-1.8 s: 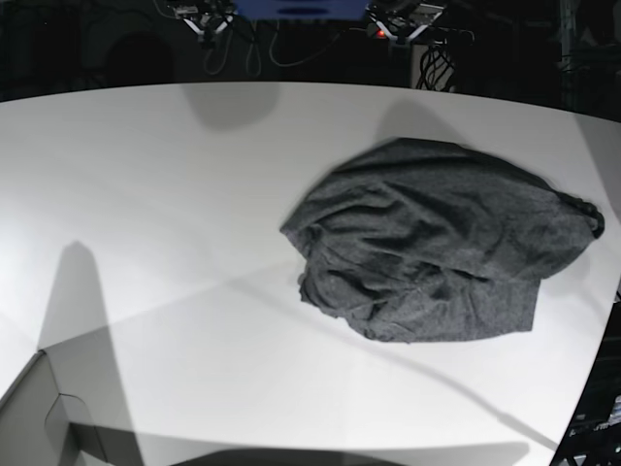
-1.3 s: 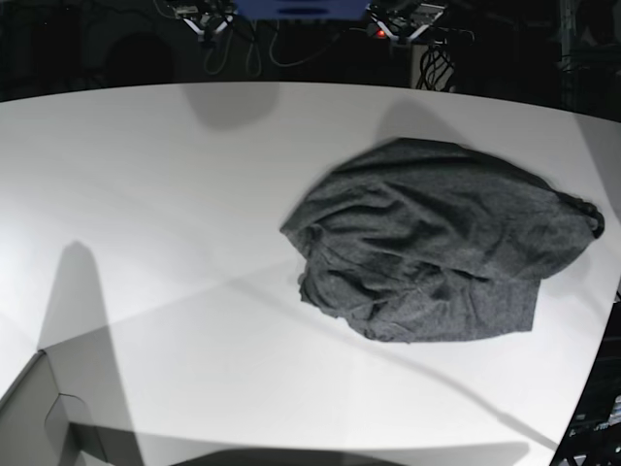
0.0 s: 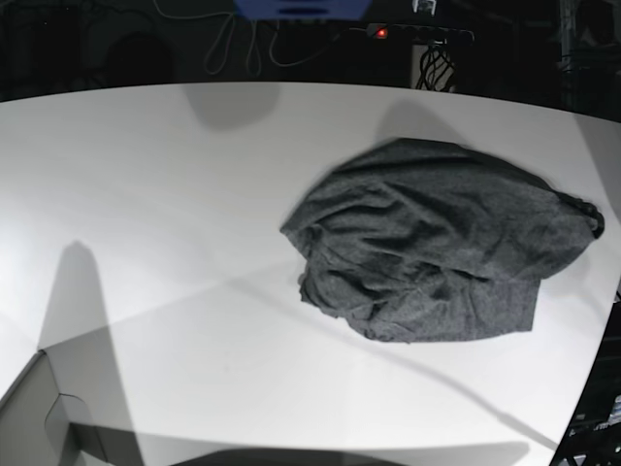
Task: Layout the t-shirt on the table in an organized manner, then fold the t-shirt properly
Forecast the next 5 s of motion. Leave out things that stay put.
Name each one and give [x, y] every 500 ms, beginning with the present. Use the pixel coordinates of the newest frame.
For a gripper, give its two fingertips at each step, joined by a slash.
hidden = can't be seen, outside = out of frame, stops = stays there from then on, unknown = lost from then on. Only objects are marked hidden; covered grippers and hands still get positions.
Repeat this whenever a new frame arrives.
robot's left gripper: outside outside outside outside outside [470, 32]/[470, 32] [554, 84]/[554, 84] [573, 109]/[573, 109] [610, 177]/[593, 184] outside/[610, 179] outside/[610, 152]
robot's right gripper: outside outside outside outside outside outside [144, 64]/[142, 64] [210, 108]/[208, 109] [268, 164]/[264, 165] [298, 210]/[274, 216] [311, 225]/[287, 231]

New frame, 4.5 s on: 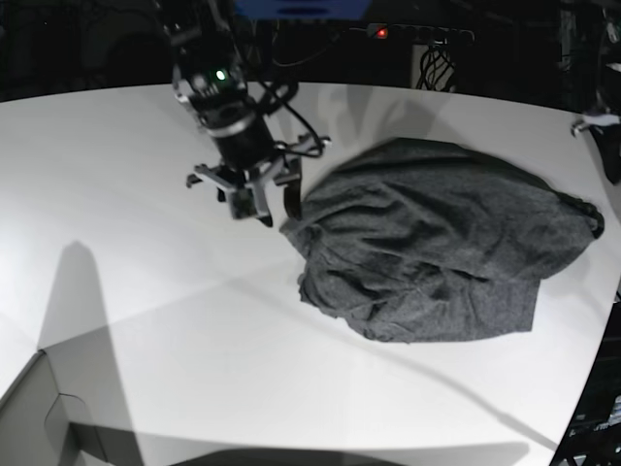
dark grey t-shirt: [435, 240] [436, 240] [436, 240] [415, 238] [378, 235] [342, 231] [327, 230] [319, 235] [286, 250] [256, 252] [256, 252]
robot's left gripper: outside/[610, 179] outside/[610, 152] outside/[609, 151] outside/[615, 176] [596, 197]/[583, 208] [530, 175]/[501, 195] [514, 188]/[508, 194] [549, 300]/[548, 300] [543, 433]/[543, 433] [469, 345]/[469, 346] [422, 273]/[398, 283]
robot's right gripper: [298, 210]/[274, 216] [311, 225]/[287, 231] [309, 224]/[284, 230] [278, 241]/[275, 241] [189, 234]/[186, 234] [189, 225]/[186, 225] [186, 217]/[183, 217] [144, 232]/[141, 232] [95, 274]/[92, 274] [103, 255]/[100, 254] [114, 218]/[92, 210]

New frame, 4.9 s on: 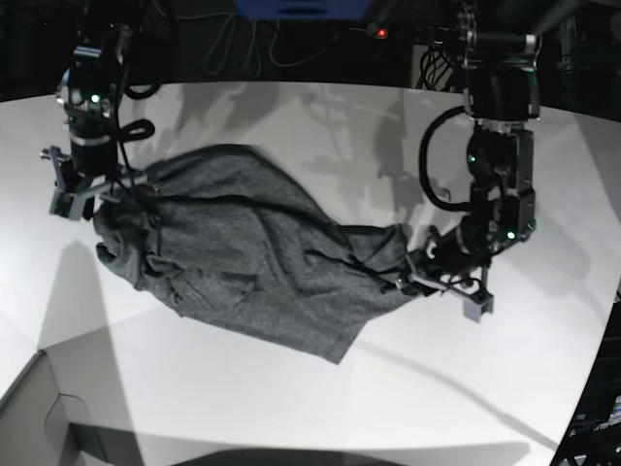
dark grey t-shirt: [256, 252] [256, 252] [264, 257] [281, 259] [292, 246] [302, 232] [307, 226] stops
robot's left gripper: [420, 280]/[404, 287] [423, 277]/[401, 288] [420, 287]/[419, 287] [493, 313]/[492, 314] [543, 177]/[542, 178] [522, 165]/[521, 167] [546, 175]/[543, 185] [571, 228]/[557, 253] [339, 273]/[300, 277] [312, 257]/[275, 257] [302, 260]/[280, 260]
robot's right gripper: [111, 222]/[93, 216] [114, 210]/[92, 203] [110, 213]/[87, 206] [108, 223]/[86, 216] [114, 222]/[91, 215] [119, 220]/[96, 213] [120, 220]/[95, 213] [133, 207]/[104, 198] [117, 207]/[86, 200] [115, 198]/[84, 191] [115, 198]/[84, 191]

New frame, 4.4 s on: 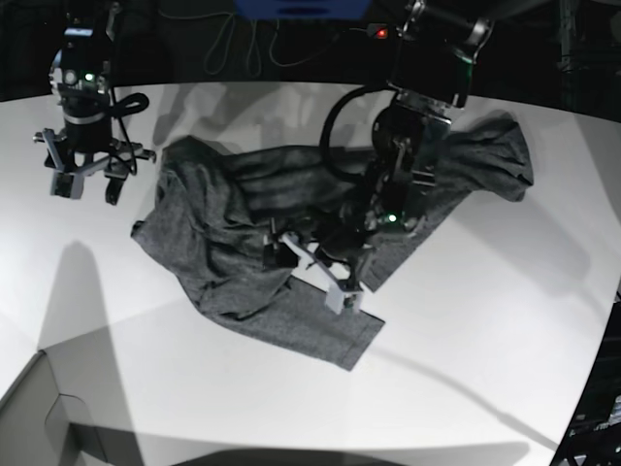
dark grey t-shirt: [307, 226] [307, 227] [307, 228] [307, 229] [337, 272] [360, 307] [353, 313] [346, 319] [334, 318] [319, 311] [312, 309]
robot's left gripper: [312, 260]/[269, 258] [307, 260]/[285, 261] [285, 260]/[269, 261] [273, 306]/[272, 306] [336, 447]/[335, 447] outside outside [238, 461]/[237, 461] [175, 294]/[153, 284] [245, 331]/[213, 322] [253, 311]/[220, 295]
robot's right gripper: [115, 198]/[84, 191] [115, 198]/[84, 191] [115, 196]/[84, 189] [115, 191]/[85, 185] [100, 185]/[71, 177] [92, 184]/[63, 176] [83, 179]/[55, 169] [70, 172]/[44, 159] [68, 164]/[42, 152] [70, 168]/[43, 155] [78, 182]/[50, 170]

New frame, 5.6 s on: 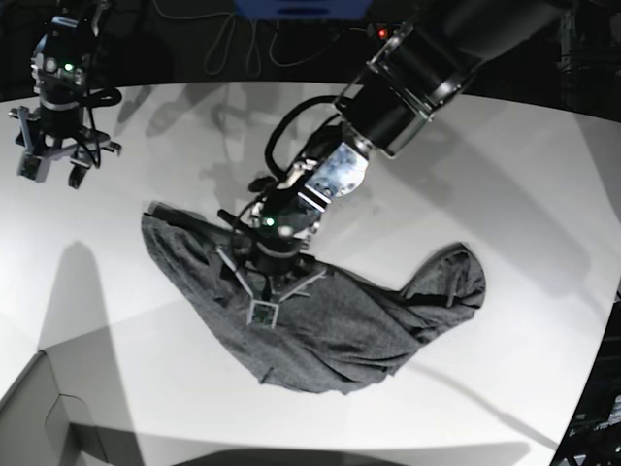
dark grey t-shirt: [312, 309] [312, 309] [312, 309] [312, 309] [312, 309] [312, 308] [309, 303] [306, 297] [304, 286] [302, 284] [300, 281]
robot's left gripper: [275, 295]/[242, 287] [273, 293]/[241, 287] [257, 296]/[224, 287] [264, 293]/[233, 283] [253, 293]/[222, 281] [258, 290]/[232, 280] [215, 305]/[214, 305] [218, 229]/[218, 229] [206, 200]/[206, 199] [184, 198]/[167, 173] [377, 298]/[353, 295]
robot's right gripper: [77, 181]/[49, 170] [77, 181]/[49, 169] [77, 181]/[49, 169] [77, 176]/[50, 165] [77, 176]/[50, 165] [77, 176]/[49, 165] [77, 177]/[49, 166] [60, 181]/[33, 170] [58, 188]/[31, 177] [58, 190]/[30, 179] [137, 195]/[104, 195]

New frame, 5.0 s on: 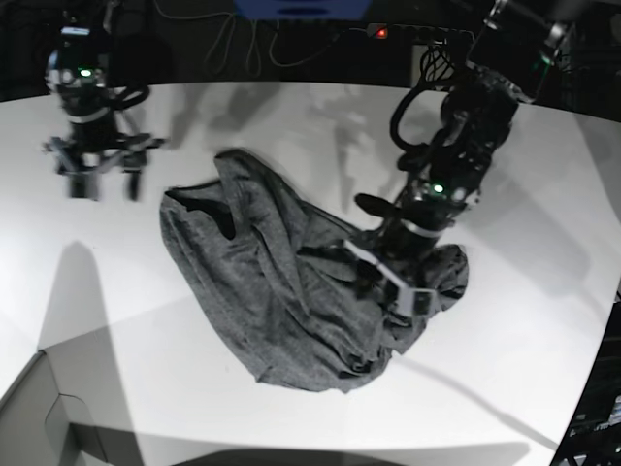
dark grey t-shirt: [300, 281] [299, 280] [267, 279] [227, 278] [224, 278] [224, 278] [224, 278] [221, 282] [228, 282] [184, 273] [174, 270]
robot's left gripper: [377, 298]/[353, 295] [474, 293]/[452, 299] [512, 285]/[492, 293] [500, 277]/[480, 286] [406, 298]/[367, 307] [358, 311]/[320, 320] [327, 316]/[313, 317] [326, 364]/[324, 364] [447, 381]/[447, 381] [462, 348]/[462, 348] [512, 303]/[489, 316]
robot's right gripper: [137, 195]/[104, 195] [204, 215]/[179, 219] [135, 257]/[112, 258] [65, 294]/[41, 290] [161, 231]/[135, 233] [171, 218]/[146, 220] [170, 211]/[144, 214] [167, 210]/[142, 213] [158, 212]/[133, 215] [64, 212]/[42, 210] [156, 229]/[126, 234]

